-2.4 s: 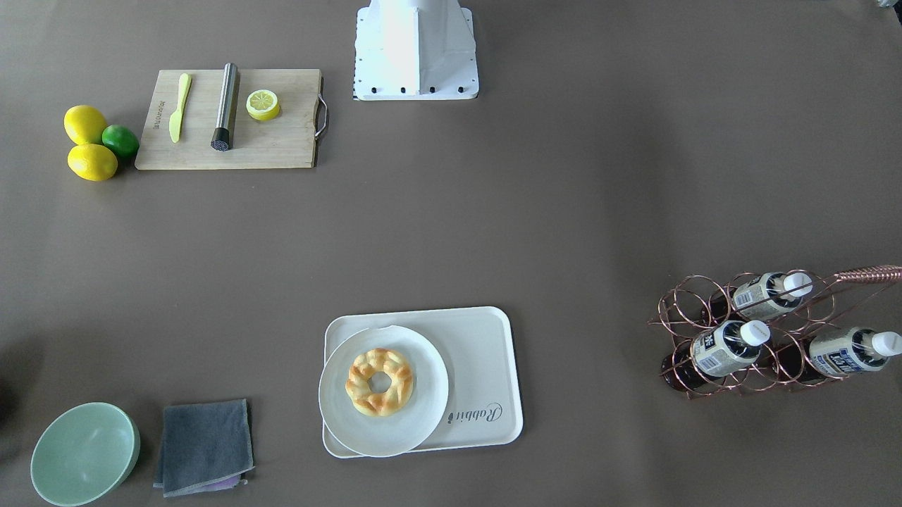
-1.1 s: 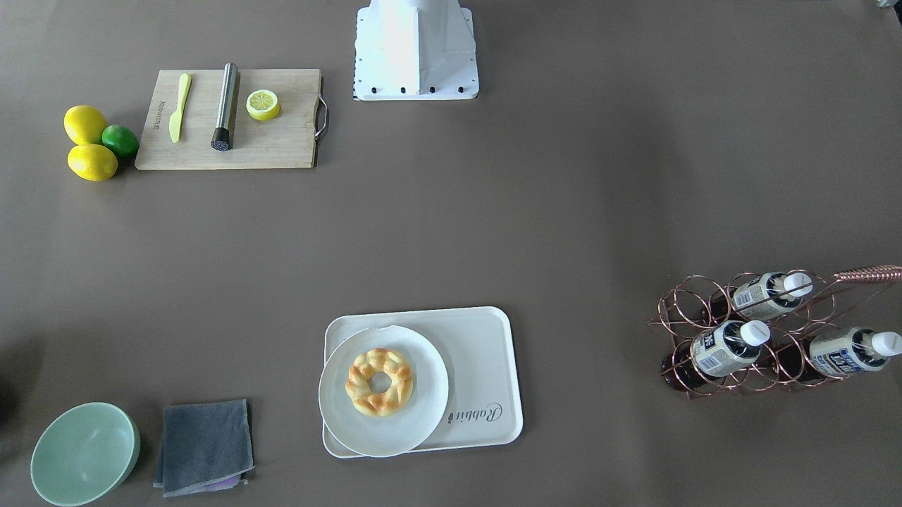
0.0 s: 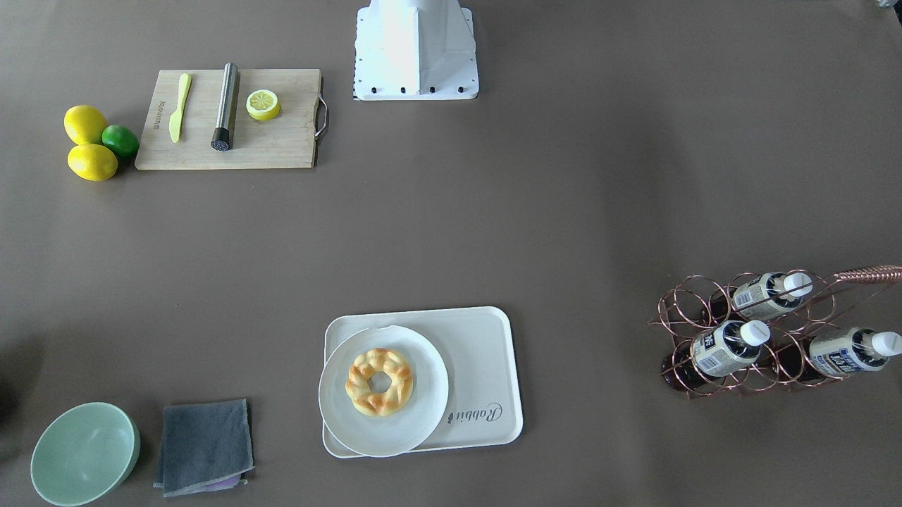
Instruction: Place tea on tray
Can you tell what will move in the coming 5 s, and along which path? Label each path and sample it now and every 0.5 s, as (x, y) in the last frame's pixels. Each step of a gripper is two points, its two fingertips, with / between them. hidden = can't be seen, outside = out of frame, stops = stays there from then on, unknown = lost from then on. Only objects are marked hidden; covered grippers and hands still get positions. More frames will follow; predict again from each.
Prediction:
robot's left gripper: outside outside outside outside outside/(850, 226) (855, 256)/(790, 256) (843, 279)/(780, 276) (826, 283)/(770, 279) (818, 284)/(766, 280) (810, 284)/(772, 282) (801, 285)/(779, 284)

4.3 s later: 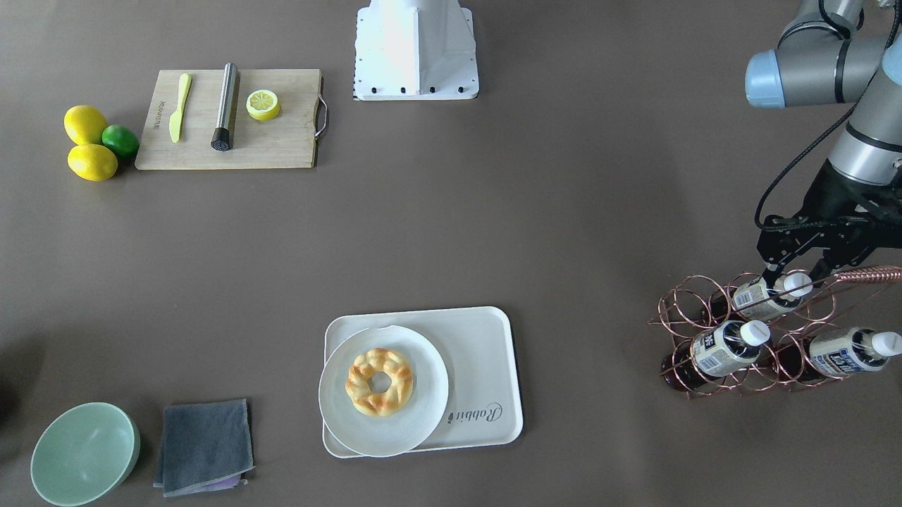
dark tea bottle with white cap: (755, 299) (758, 297) (760, 295) (771, 287) (800, 266) (783, 242) (720, 218) (597, 194) (506, 195) (416, 196) (422, 199)
robot's left gripper: (814, 284)/(768, 281) (803, 285)/(779, 284) (801, 284)/(779, 283) (818, 276)/(795, 274) (862, 240)/(838, 238) (887, 208)/(862, 204) (792, 189)/(767, 183) (628, 162)/(604, 157) (483, 165)/(461, 160) (427, 169)/(406, 164) (433, 172)/(413, 168)

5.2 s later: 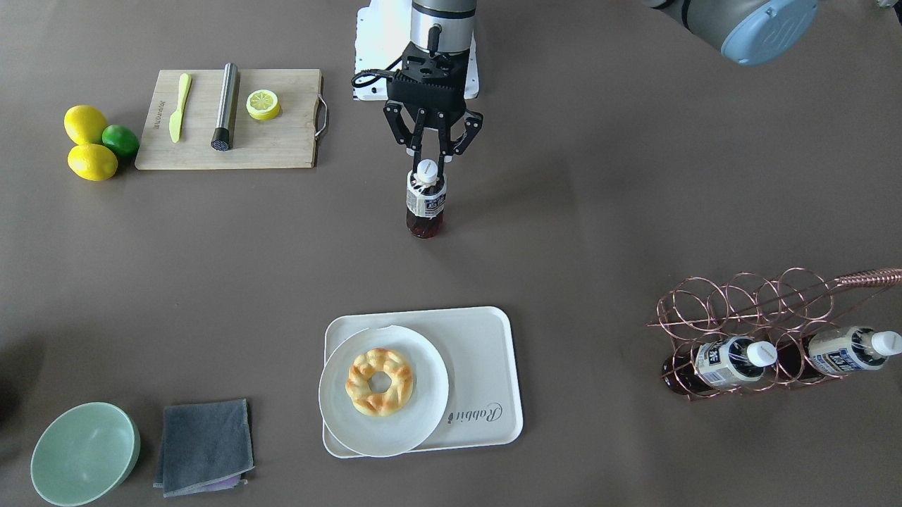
dark tea bottle with white cap: (426, 200) (425, 198) (424, 196) (424, 196) (424, 196) (424, 196) (424, 196) (424, 196) (425, 202) (425, 208) (457, 250)
robot's left gripper: (437, 174)/(417, 170) (436, 172)/(415, 168) (460, 160)/(404, 147) (576, 195)/(513, 183) (713, 212)/(649, 197) (765, 194)/(703, 180) (779, 183)/(719, 168) (779, 181)/(719, 166) (778, 182)/(718, 168) (784, 179)/(724, 164) (849, 149)/(793, 137)
robot's right gripper: outside outside outside (117, 157)/(54, 172) (356, 127)/(296, 135) (451, 123)/(393, 129) (458, 140)/(407, 145) (444, 159)/(401, 162) (435, 167)/(408, 168) (432, 173)/(410, 174) (464, 210)/(440, 211)

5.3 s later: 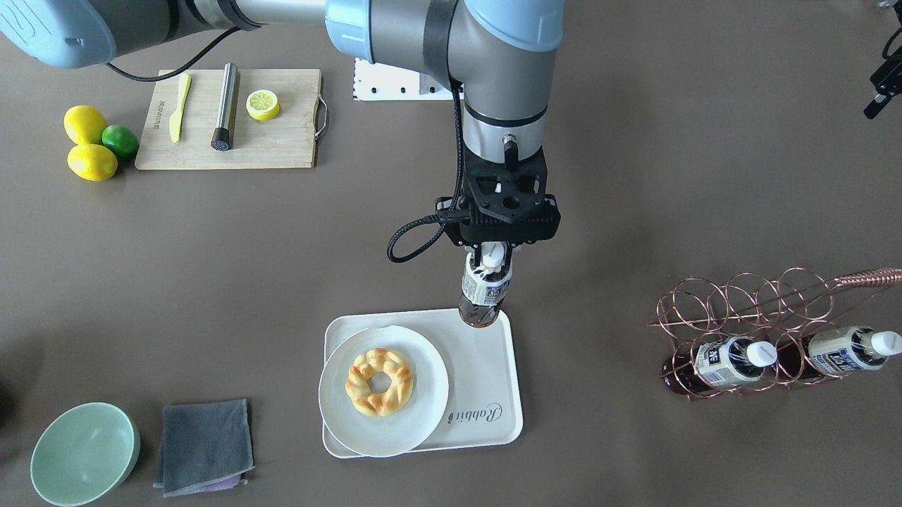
dark tea bottle with white cap: (485, 287) (486, 327) (486, 361) stops
robot's left gripper: outside/(873, 115) outside outside outside outside/(900, 112) outside/(877, 128) outside/(861, 137) outside/(870, 146) outside outside outside
robot's right gripper: (499, 261)/(474, 261) (507, 328)/(482, 328) (504, 343)/(479, 343) (521, 341)/(460, 341) (427, 330)/(353, 336) (160, 309)/(83, 322) outside outside outside outside outside

